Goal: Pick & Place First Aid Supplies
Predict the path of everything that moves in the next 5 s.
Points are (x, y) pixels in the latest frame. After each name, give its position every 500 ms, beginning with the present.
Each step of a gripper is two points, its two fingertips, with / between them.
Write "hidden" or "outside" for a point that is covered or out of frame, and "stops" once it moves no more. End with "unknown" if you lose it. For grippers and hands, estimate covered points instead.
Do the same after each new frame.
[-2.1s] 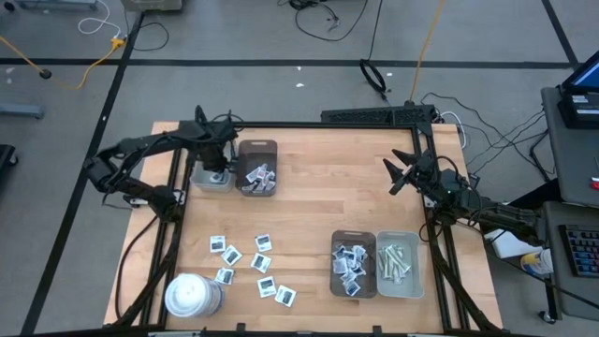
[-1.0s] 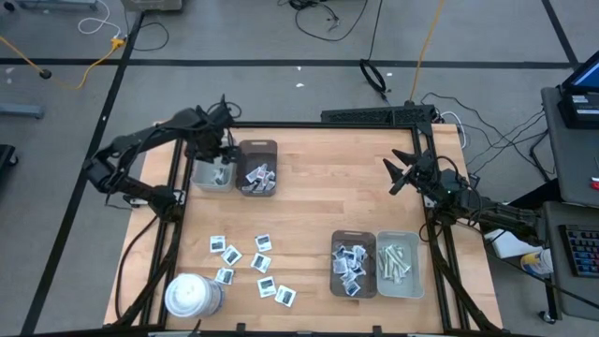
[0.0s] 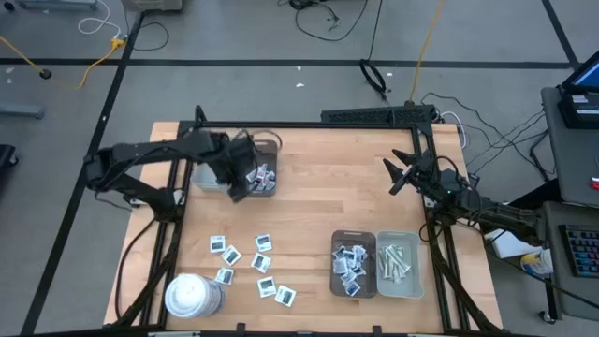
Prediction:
robot's left gripper: (234, 182)/(241, 193) (237, 215)/(237, 229) (257, 222)/(257, 238) (262, 229)/(262, 244) (265, 229)/(264, 244) (266, 236)/(266, 240) (263, 235)/(263, 235) (252, 228)/(252, 228) (248, 205)/(248, 205) (238, 176)/(238, 176) (221, 155)/(221, 155)

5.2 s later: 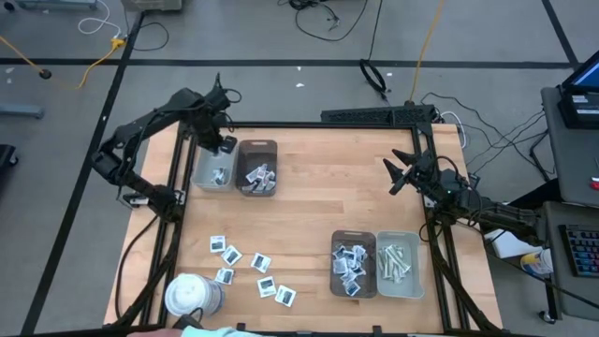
robot's left gripper: (216, 154)/(216, 154) (215, 169)/(215, 169) (213, 171)/(216, 172) (210, 165)/(222, 168) (211, 163)/(223, 168) (231, 178)/(239, 187) (232, 211)/(237, 224) (223, 234)/(230, 246) (224, 241)/(232, 252) (231, 250)/(239, 261) (237, 256)/(241, 263)

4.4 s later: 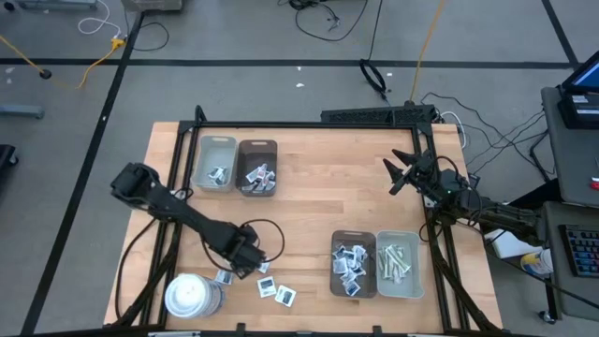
white square wipe packet: hidden hidden hidden (227, 236) (230, 220) (228, 192) (215, 169) (213, 169) (214, 174) stops
robot's left gripper: (230, 248)/(238, 260) (236, 255)/(242, 264) (238, 260)/(239, 260) (245, 247)/(245, 247) (236, 218)/(236, 219) (234, 190)/(234, 190) (222, 166)/(223, 166) (222, 166)/(223, 166) (219, 171)/(222, 171) (214, 167)/(227, 169) (214, 164)/(225, 166)

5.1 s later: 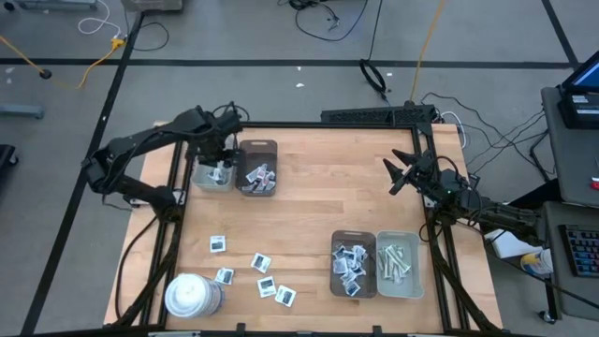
white square wipe packet: (217, 243) (217, 243) hidden hidden hidden hidden hidden hidden hidden (207, 178) (206, 162)
robot's left gripper: (216, 167)/(227, 168) (217, 197)/(228, 198) (209, 228)/(221, 229) (208, 238)/(220, 240) (213, 245)/(224, 246) (214, 247)/(225, 248) (221, 249)/(222, 249) (238, 247)/(238, 247) (245, 233)/(245, 233) (235, 196)/(235, 196) (226, 168)/(226, 168)

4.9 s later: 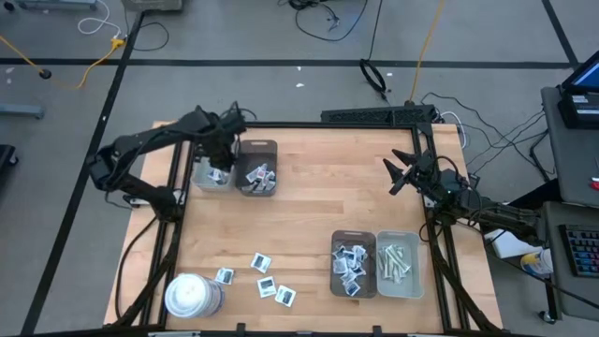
robot's left gripper: (228, 173)/(229, 173) (219, 160)/(219, 160) (216, 171)/(216, 171) (210, 171)/(219, 171) (219, 169)/(231, 171) (221, 188)/(230, 193) (228, 212)/(236, 219) (247, 235)/(255, 243) (260, 246)/(268, 255) (257, 254)/(265, 264) (259, 259)/(266, 269)

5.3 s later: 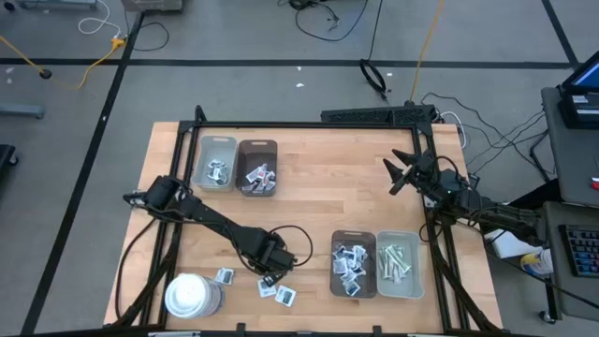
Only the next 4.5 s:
robot's left gripper: (260, 262)/(264, 266) (263, 264)/(263, 265) (263, 247)/(263, 247) (250, 218)/(250, 218) (229, 174)/(229, 174) (218, 165)/(218, 165) (222, 174)/(222, 174) (218, 175)/(229, 176) (217, 173)/(227, 175) (218, 179)/(226, 181)

